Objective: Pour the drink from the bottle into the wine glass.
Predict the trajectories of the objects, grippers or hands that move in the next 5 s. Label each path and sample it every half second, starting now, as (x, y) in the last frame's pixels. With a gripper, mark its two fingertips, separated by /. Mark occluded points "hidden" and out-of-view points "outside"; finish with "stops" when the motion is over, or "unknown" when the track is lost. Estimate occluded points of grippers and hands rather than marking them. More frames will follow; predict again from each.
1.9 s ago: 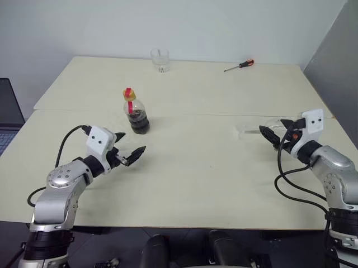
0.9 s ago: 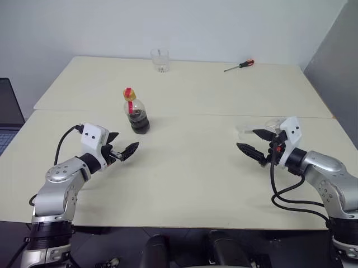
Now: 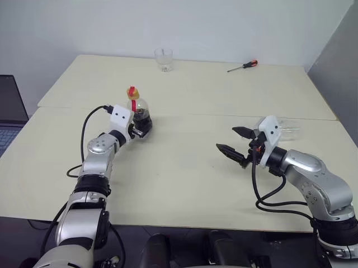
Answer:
plastic bottle of dark drink: (140, 113) (144, 111) (156, 110) (169, 112) (183, 119) (197, 126) (199, 125) (200, 125) stops
yellow bottle cap: (133, 92) (139, 91) (152, 89) (166, 90) (182, 98) (199, 106) (202, 104) (202, 102) (202, 103) (204, 103) (201, 100)
left gripper: (131, 113)/(152, 125) (138, 107)/(158, 113) (150, 106)/(169, 111) (162, 107)/(182, 112) (176, 115)/(195, 120) (191, 122)/(208, 128) (192, 121)/(209, 127) (192, 120)/(210, 126) (192, 119)/(210, 126) (194, 119)/(213, 125) (194, 117)/(212, 123)
right gripper: (216, 144)/(232, 128) (218, 142)/(235, 127) (217, 127)/(238, 113) (216, 119)/(240, 108) (203, 111)/(227, 101) (190, 102)/(215, 93) (188, 109)/(211, 101) (192, 107)/(210, 102) (194, 103)/(207, 99) (196, 105)/(207, 99) (196, 105)/(200, 95)

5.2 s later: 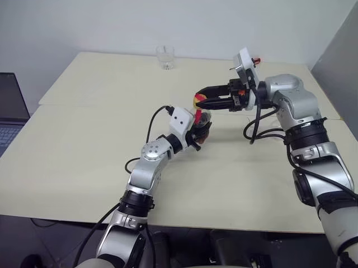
plastic bottle of dark drink: (201, 122) (208, 125) (211, 129) (208, 131) (208, 133) (208, 132) (211, 128) stops
yellow bottle cap: (200, 99) (208, 102) (211, 104) (207, 106) (208, 109) (210, 109) (213, 105) stops
left gripper: (194, 117)/(212, 122) (201, 119)/(219, 126) (207, 122)/(224, 132) (206, 125)/(222, 137) (206, 127)/(222, 139) (206, 126)/(221, 138) (208, 123)/(224, 135) stops
right gripper: (196, 104)/(197, 93) (202, 108)/(202, 91) (210, 108)/(220, 86) (216, 102)/(241, 88) (209, 106)/(236, 94) (202, 113)/(228, 103) (202, 112)/(229, 102) (203, 105)/(231, 96) (202, 107)/(222, 100) (205, 107)/(219, 102) (208, 110)/(215, 99)

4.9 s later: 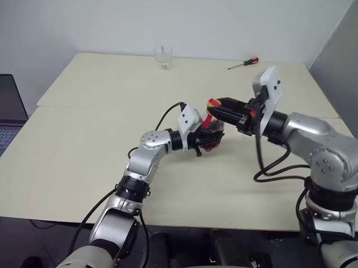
plastic bottle of dark drink: (212, 128) (212, 130) (215, 130) (221, 131) (219, 132) (220, 132) (219, 128) (220, 129) (220, 131) stops
yellow bottle cap: (214, 104) (214, 106) (218, 106) (224, 107) (223, 109) (224, 108) (223, 106) (225, 106) (224, 108) stops
left gripper: (208, 123)/(225, 134) (208, 124)/(224, 135) (211, 124)/(227, 136) (217, 125)/(233, 137) (216, 127)/(232, 138) (217, 126)/(233, 138) (215, 124)/(231, 135) (216, 123)/(233, 135) (216, 126)/(233, 137) stops
right gripper: (207, 109)/(216, 99) (210, 112)/(212, 100) (217, 108)/(218, 93) (232, 99)/(236, 74) (224, 86)/(248, 70) (228, 66)/(259, 57) (205, 85)/(236, 75) (206, 95)/(233, 87) (209, 96)/(236, 90) (212, 97)/(239, 92) (212, 95)/(239, 90)

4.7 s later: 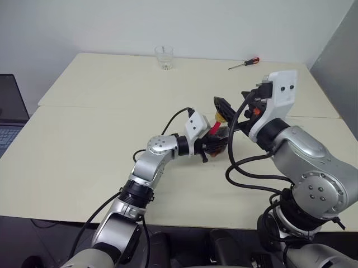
plastic bottle of dark drink: (218, 134) (219, 133) (220, 133) (218, 133) (216, 131) (215, 127) (217, 128) (217, 129) (216, 130) (183, 119) (150, 113)
yellow bottle cap: (223, 111) (223, 111) (224, 110) (223, 111) (221, 110) (220, 106) (222, 106) (223, 98) (211, 101) (203, 106) (204, 106)
left gripper: (215, 128)/(232, 140) (216, 128)/(232, 139) (216, 128)/(232, 139) (214, 128)/(230, 139) (212, 126)/(228, 138) (210, 123)/(226, 134) (212, 124)/(228, 135) (213, 125)/(229, 136) (211, 125)/(227, 137) (177, 115)/(195, 122) (143, 110)/(162, 113)
right gripper: (214, 97)/(242, 92) (209, 94)/(237, 89) (205, 90)/(232, 87) (211, 98)/(237, 93) (213, 105)/(238, 98) (203, 106)/(228, 97) (205, 94)/(232, 89) (213, 94)/(240, 90) (220, 99)/(246, 94) (244, 93)/(267, 91) (246, 102)/(265, 100)

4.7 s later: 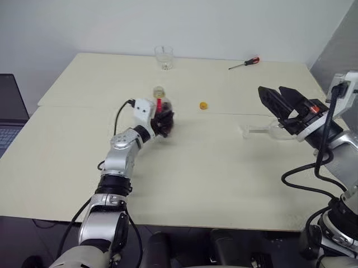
plastic bottle of dark drink: (162, 112) (142, 114) (121, 115) (113, 116) (113, 116) (115, 115) (113, 116) (109, 117) stops
clear wine glass: (274, 130) (274, 130) (274, 130) (274, 130) (274, 130) (274, 130) (272, 129) (270, 129) (269, 129) (269, 125) (270, 118)
left gripper: (156, 108)/(174, 113) (135, 111)/(153, 113) (114, 114)/(133, 114) (105, 120)/(128, 121) (102, 134)/(131, 134) (135, 138)/(158, 146) (170, 130)/(185, 147) (178, 126)/(190, 146) (178, 129)/(190, 149) (178, 130)/(189, 149) (176, 129)/(188, 148)
right gripper: (259, 87)/(279, 87) (237, 112)/(256, 108) (215, 138)/(233, 130) (201, 147)/(219, 137) (203, 145)/(220, 136) (222, 138)/(240, 133) (244, 125)/(261, 130) (253, 118)/(267, 128) (256, 115)/(267, 130) (259, 114)/(267, 128) (262, 113)/(267, 122)

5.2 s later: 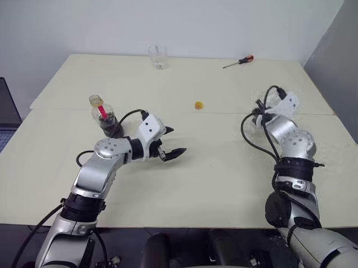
clear wine glass: (266, 109) (241, 110) (216, 112) (202, 116) (202, 128) (200, 126) (199, 120) stops
left gripper: (174, 130)/(187, 149) (169, 131)/(183, 150) (165, 132)/(178, 152) (163, 132)/(177, 152) (163, 133)/(176, 153) (158, 138)/(171, 157) (148, 147)/(162, 163) (147, 144)/(162, 160) (147, 143)/(162, 159) (139, 146)/(155, 160) (103, 154)/(127, 159)
right gripper: (256, 111)/(262, 117) (233, 115)/(239, 118) (209, 119)/(216, 120) (196, 124)/(203, 124) (195, 136)/(203, 135) (193, 135)/(201, 133) (193, 129)/(201, 128) (193, 127)/(202, 127) (190, 133)/(205, 128) (200, 138)/(217, 126) (241, 130)/(256, 110)

